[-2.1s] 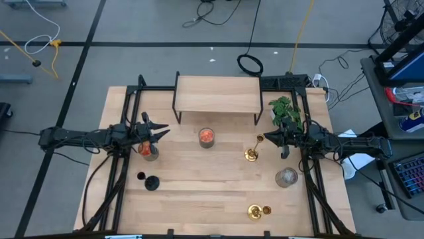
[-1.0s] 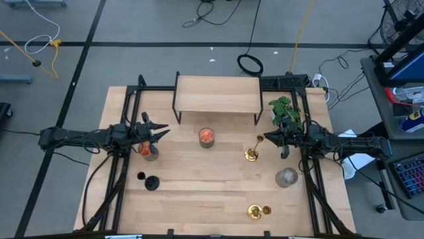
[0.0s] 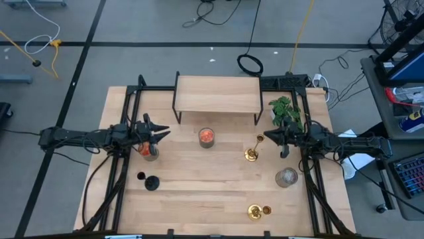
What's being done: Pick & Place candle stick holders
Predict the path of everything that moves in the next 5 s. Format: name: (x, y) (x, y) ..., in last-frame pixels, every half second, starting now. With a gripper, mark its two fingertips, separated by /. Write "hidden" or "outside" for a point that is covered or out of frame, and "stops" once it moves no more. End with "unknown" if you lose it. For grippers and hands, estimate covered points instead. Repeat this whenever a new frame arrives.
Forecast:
gold candlestick holder: (254, 149) (254, 149) (254, 149) (248, 150) (242, 151) (243, 118) (247, 76) (249, 67) stops
robot's right gripper: (264, 134)/(264, 133) (261, 144)/(261, 139) (257, 151)/(255, 143) (255, 144)/(255, 143) (248, 149)/(248, 149) (244, 77)/(244, 77) (247, 57)/(248, 56) (250, 55)/(251, 54) (248, 60)/(252, 56) (256, 92)/(260, 84) (272, 164)/(267, 156)

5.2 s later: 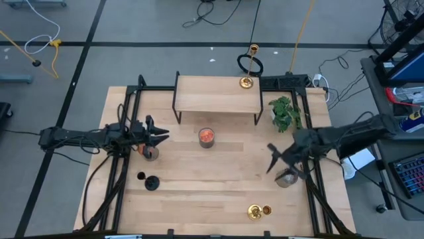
gold candlestick holder: (259, 212) (259, 212) (259, 212) (258, 211) (255, 206) (234, 153) (217, 91) (217, 69) stops
robot's right gripper: (275, 181)/(268, 174) (280, 195)/(272, 188) (268, 209)/(259, 202) (261, 217)/(255, 212) (258, 214)/(257, 213) (233, 145)/(233, 145) (212, 78)/(212, 77) (218, 62)/(218, 61) (218, 63)/(219, 63) (217, 65)/(220, 63) (216, 74)/(221, 71)

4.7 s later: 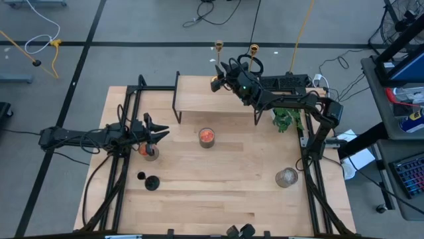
black candlestick holder: (148, 181) (148, 181) (148, 181) (148, 181) (148, 181) (148, 181) (148, 181) (148, 181) (150, 180) (161, 175) (177, 154)
robot's left gripper: (169, 128)/(169, 132) (170, 131)/(170, 135) (163, 131)/(163, 135) (163, 158)/(161, 162) (161, 153)/(159, 158) (147, 171)/(146, 176) (141, 173)/(140, 178) (139, 180)/(139, 185) (149, 178)/(150, 182) (154, 176)/(155, 177) (185, 152)/(185, 153)
robot's right gripper: (216, 65)/(221, 62) (218, 86)/(223, 82) (226, 124)/(228, 119) (227, 142)/(228, 136) (228, 140)/(228, 135) (228, 140)/(228, 135) (228, 140)/(228, 135) (228, 141)/(228, 135) (228, 141)/(228, 135) (228, 141)/(228, 135) (227, 136)/(228, 130)

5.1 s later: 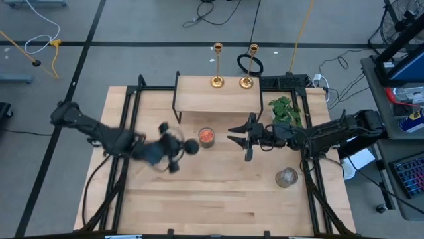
black candlestick holder: (182, 145) (186, 86) (187, 72) stops
robot's left gripper: (190, 142)/(190, 143) (190, 84)/(191, 84) (190, 70)/(190, 71) (188, 71)/(188, 72) (188, 71)/(189, 72) (187, 70)/(189, 73) (181, 71)/(186, 77) (170, 82)/(174, 89) (153, 127)/(157, 133) (151, 148)/(155, 154) (150, 148)/(154, 155)

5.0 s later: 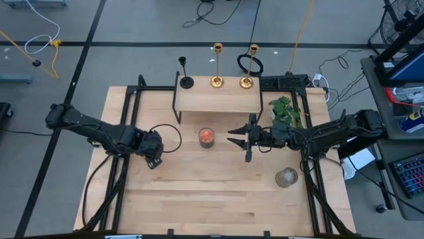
glass holder with red candle: hidden hidden hidden (187, 151) (193, 117) (188, 99) (187, 96) stops
robot's left gripper: (150, 148)/(154, 155) (152, 153)/(155, 161) (154, 156)/(155, 157) (181, 162)/(181, 163) (189, 120)/(189, 120) (186, 102)/(186, 102) (186, 101)/(186, 102) (187, 99)/(187, 100) (190, 95)/(190, 100) (192, 92)/(193, 99) (174, 109)/(175, 117)
robot's right gripper: (227, 138)/(228, 132) (227, 138)/(228, 132) (227, 138)/(228, 132) (227, 137)/(228, 132) (227, 137)/(228, 131) (227, 139)/(228, 133) (227, 139)/(228, 133) (227, 139)/(228, 133) (227, 139)/(228, 133) (227, 141)/(228, 135) (214, 146)/(214, 138)

